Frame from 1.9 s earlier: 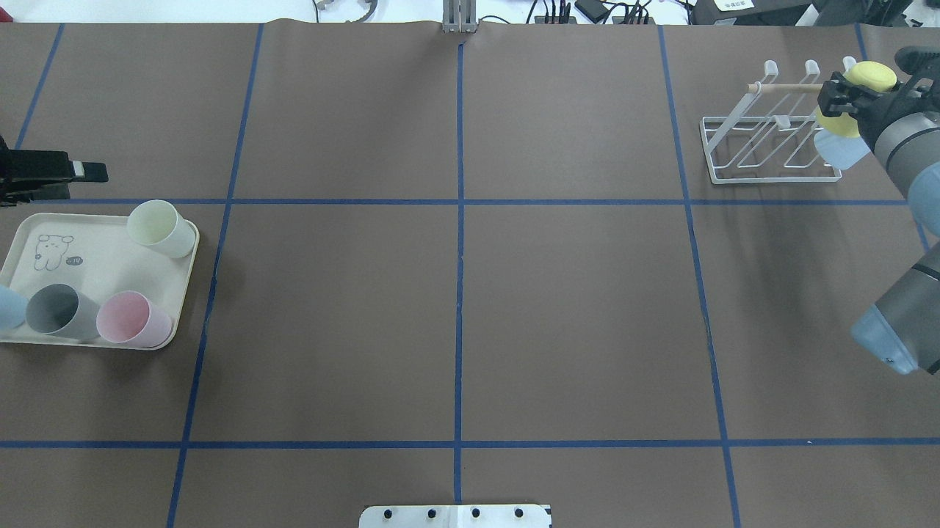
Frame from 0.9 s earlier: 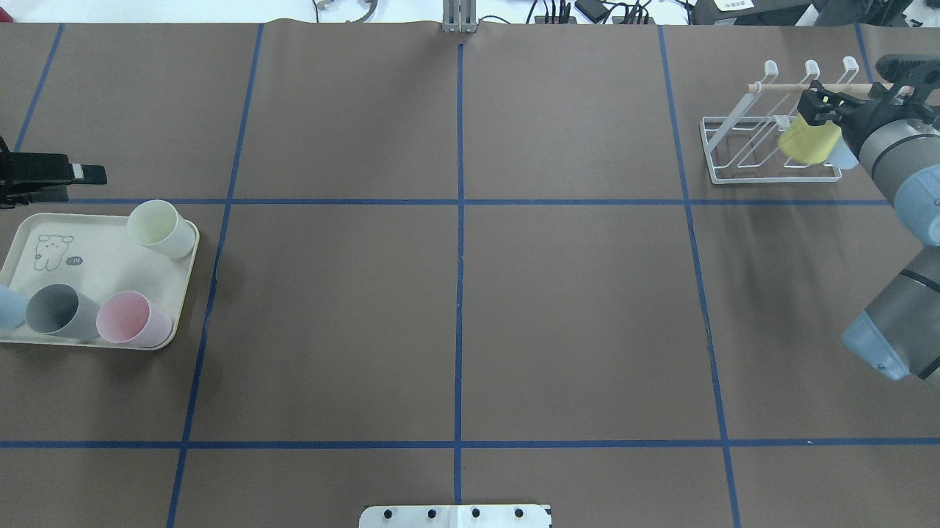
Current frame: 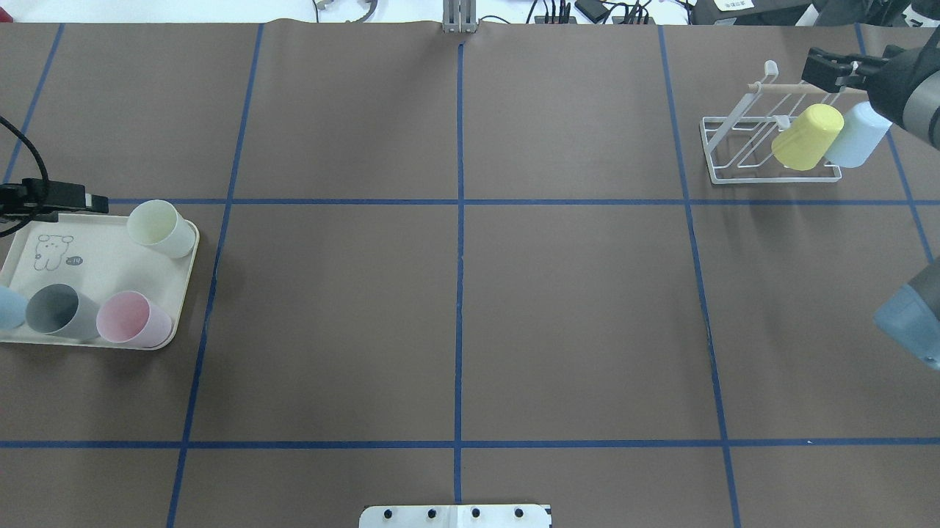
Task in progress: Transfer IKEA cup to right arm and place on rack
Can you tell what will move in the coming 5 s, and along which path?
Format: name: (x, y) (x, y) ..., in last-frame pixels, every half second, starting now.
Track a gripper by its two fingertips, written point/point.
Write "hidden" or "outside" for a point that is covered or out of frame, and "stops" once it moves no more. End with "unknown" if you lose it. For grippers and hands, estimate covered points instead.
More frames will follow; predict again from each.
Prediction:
white cup: (162, 229) (162, 229) (161, 229) (159, 231) (157, 233) (160, 210) (171, 144) (186, 80) (266, 64) (309, 35) (362, 51)
robot's left gripper: (59, 214)/(106, 207) (66, 213)/(118, 215) (83, 207)/(131, 210) (105, 224)/(149, 229) (123, 231)/(146, 234) (124, 223)/(126, 223) (93, 150)/(94, 150) (163, 99)/(164, 98) (269, 101)/(269, 99) (305, 67)/(305, 65) (351, 85)/(350, 83)
robot's right gripper: (812, 56)/(881, 53) (803, 51)/(871, 50) (781, 52)/(845, 53) (765, 52)/(825, 56) (757, 51)/(816, 57) (749, 46)/(808, 54) (709, 27)/(762, 47) (618, 16)/(664, 58) (553, 12)/(579, 73) (535, 20)/(548, 89) (520, 30)/(530, 102)

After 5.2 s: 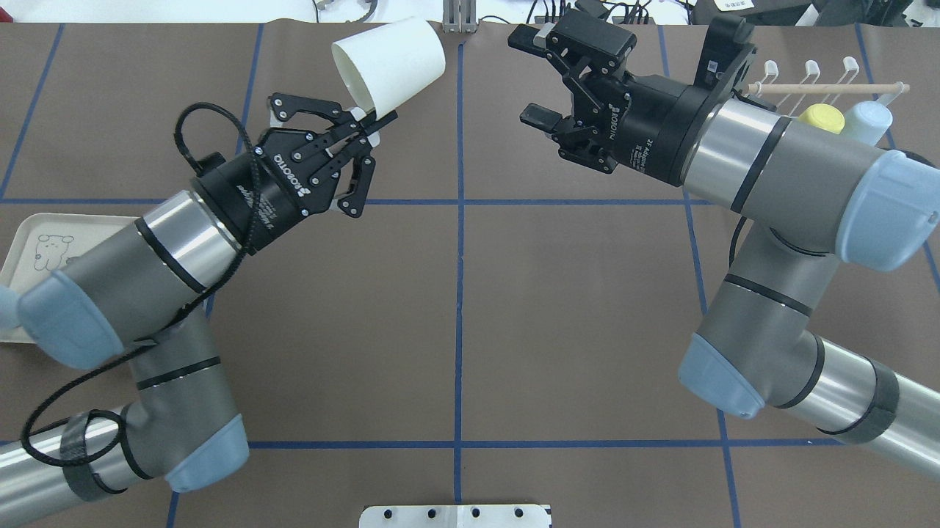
white cup: (389, 66) (445, 76) (464, 88) (477, 99) (484, 108) (490, 117) (496, 125) (494, 126) (499, 123) (549, 58) (645, 40)
robot's left gripper: (394, 108)/(393, 106) (449, 119)/(447, 117) (466, 133)/(465, 131) (479, 141)/(478, 139) (485, 154)/(484, 152) (490, 161)/(489, 159) (499, 165)/(498, 163) (501, 164)/(500, 162) (513, 179)/(487, 129) (504, 191)/(465, 109) (429, 188)/(400, 113)
robot's right gripper: (514, 39)/(525, 109) (504, 55)/(515, 123) (499, 60)/(512, 127) (495, 64)/(508, 130) (491, 62)/(505, 128) (491, 62)/(504, 128) (490, 64)/(503, 130) (487, 69)/(498, 122) (490, 68)/(501, 116) outside/(552, 48) outside

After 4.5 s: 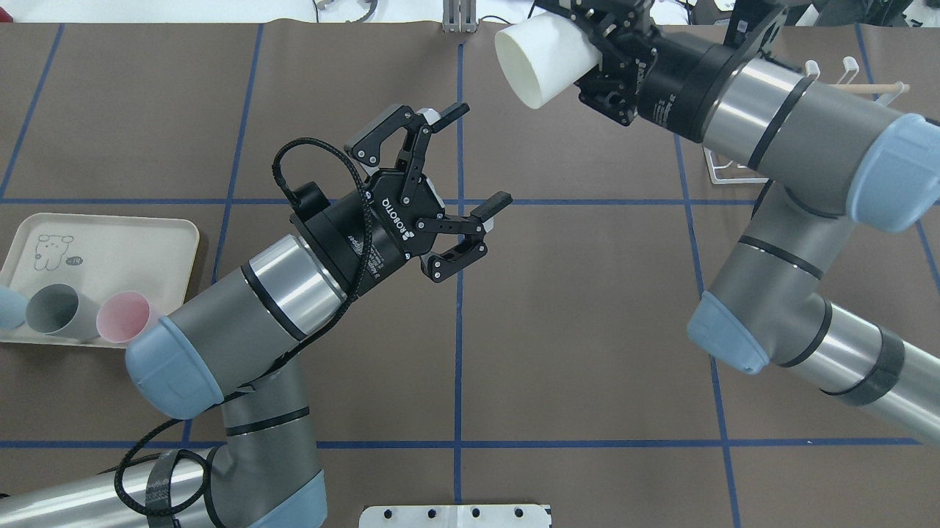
white cup: (546, 59) (642, 40) (738, 22) (823, 9) (815, 37) (807, 64) (803, 80) (801, 91) (791, 105) (778, 120) (767, 138)
robot's left gripper: (504, 191)/(465, 109) (432, 188)/(402, 113) (308, 171)/(291, 102) (164, 172)/(170, 123) (26, 189)/(51, 164) outside outside outside outside outside outside
robot's right gripper: outside/(550, 51) outside outside outside (819, 5)/(867, 11) (783, 42)/(831, 45) (782, 57)/(829, 60) (781, 68)/(827, 70) (772, 83)/(817, 84) (764, 88)/(813, 90) (753, 85)/(814, 87)

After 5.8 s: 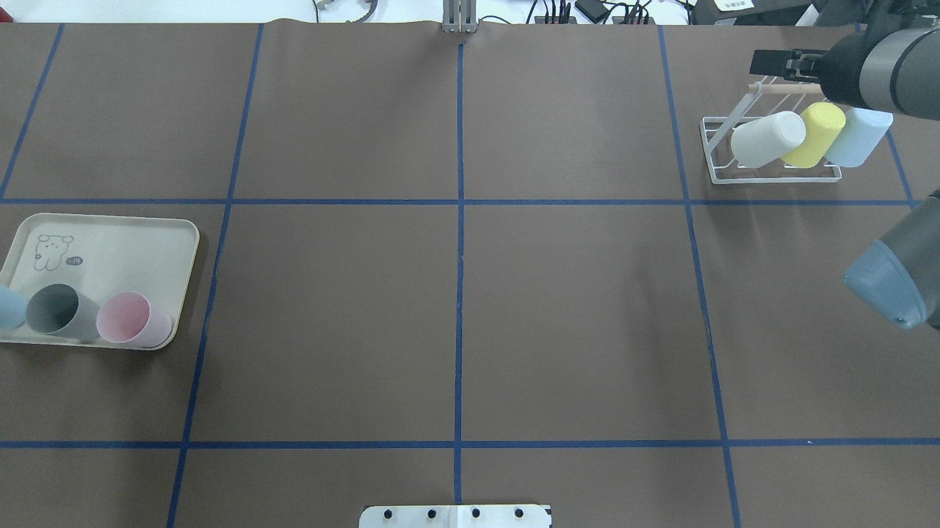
robot's right gripper: (754, 65)/(817, 69) (719, 69)/(780, 76) (679, 74)/(737, 82) (650, 70)/(706, 84) (638, 71)/(693, 87) (635, 72)/(690, 88) (635, 72)/(690, 88) (635, 73)/(691, 88) (635, 72)/(691, 88) (634, 74)/(689, 90) (627, 63)/(682, 82)

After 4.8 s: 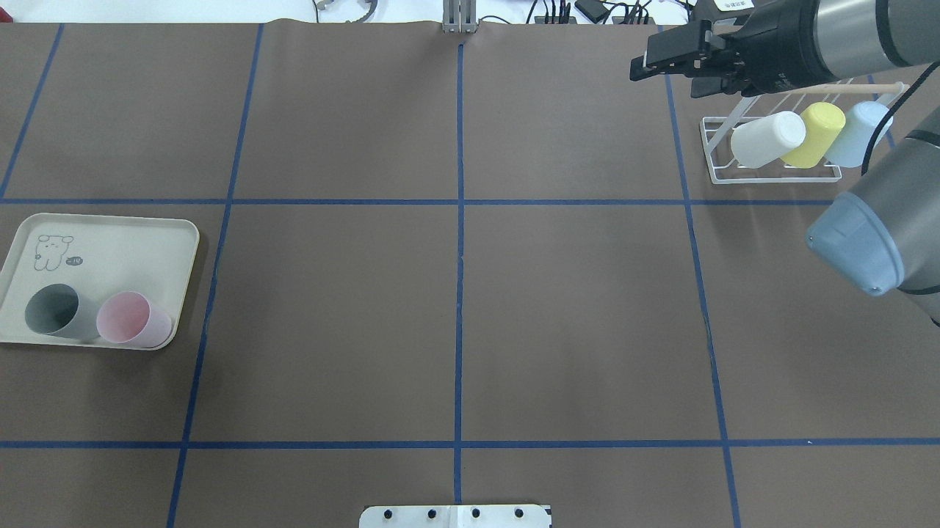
light blue cup: hidden hidden (6, 37) (84, 32) (174, 33) (264, 33) (344, 39) (389, 62) (429, 84) (457, 95) (465, 96)
robot's left gripper: outside outside outside (76, 61)/(76, 59) (210, 63)/(208, 60) (299, 53)/(297, 50) (366, 82)/(364, 80) (409, 105)/(407, 102) (440, 126)/(439, 124) (463, 137)/(461, 134) (478, 133)/(476, 130)
robot's right gripper: (633, 73)/(689, 89) (609, 31)/(661, 61) outside/(619, 38) outside/(567, 36) outside/(521, 61) outside/(508, 68) (485, 7)/(499, 80) (473, 30)/(490, 96) (470, 37)/(491, 98) (468, 38)/(489, 99) (456, 37)/(478, 98)

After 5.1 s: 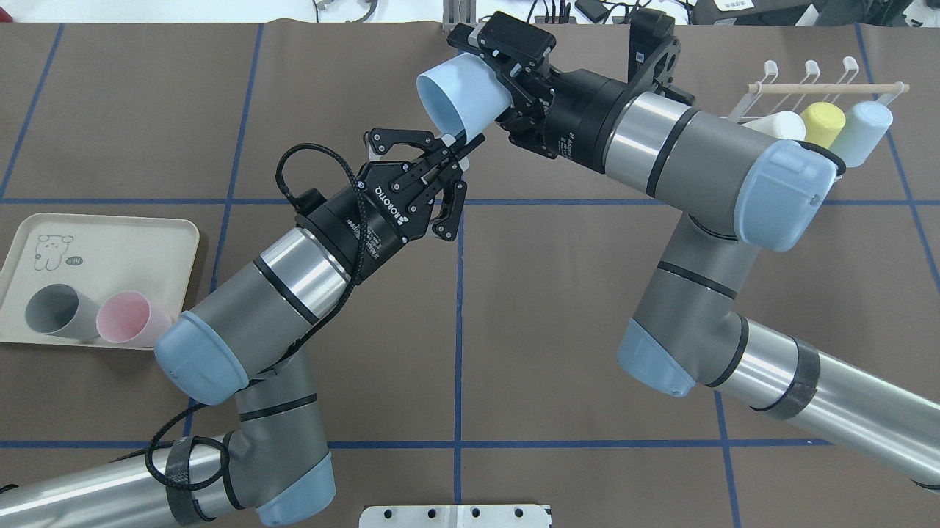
light blue cup: (466, 95) (467, 97) (467, 97) (466, 97) (473, 86) (511, 42) (644, 11) hidden (889, 0) (883, 6) (874, 16)
robot's left gripper: (479, 133)/(477, 130) (480, 133)/(478, 130) (480, 134)/(478, 131) (480, 135)/(477, 130) (489, 163)/(455, 103) (478, 166)/(434, 89) (397, 192)/(353, 115) (307, 213)/(279, 150) (220, 220)/(219, 169) (147, 213)/(169, 176) (92, 233)/(127, 210)
robot's right gripper: (455, 37)/(477, 99) (452, 36)/(474, 98) (451, 36)/(473, 99) (451, 43)/(468, 90) (456, 35)/(472, 82) outside/(513, 31) outside outside outside outside outside

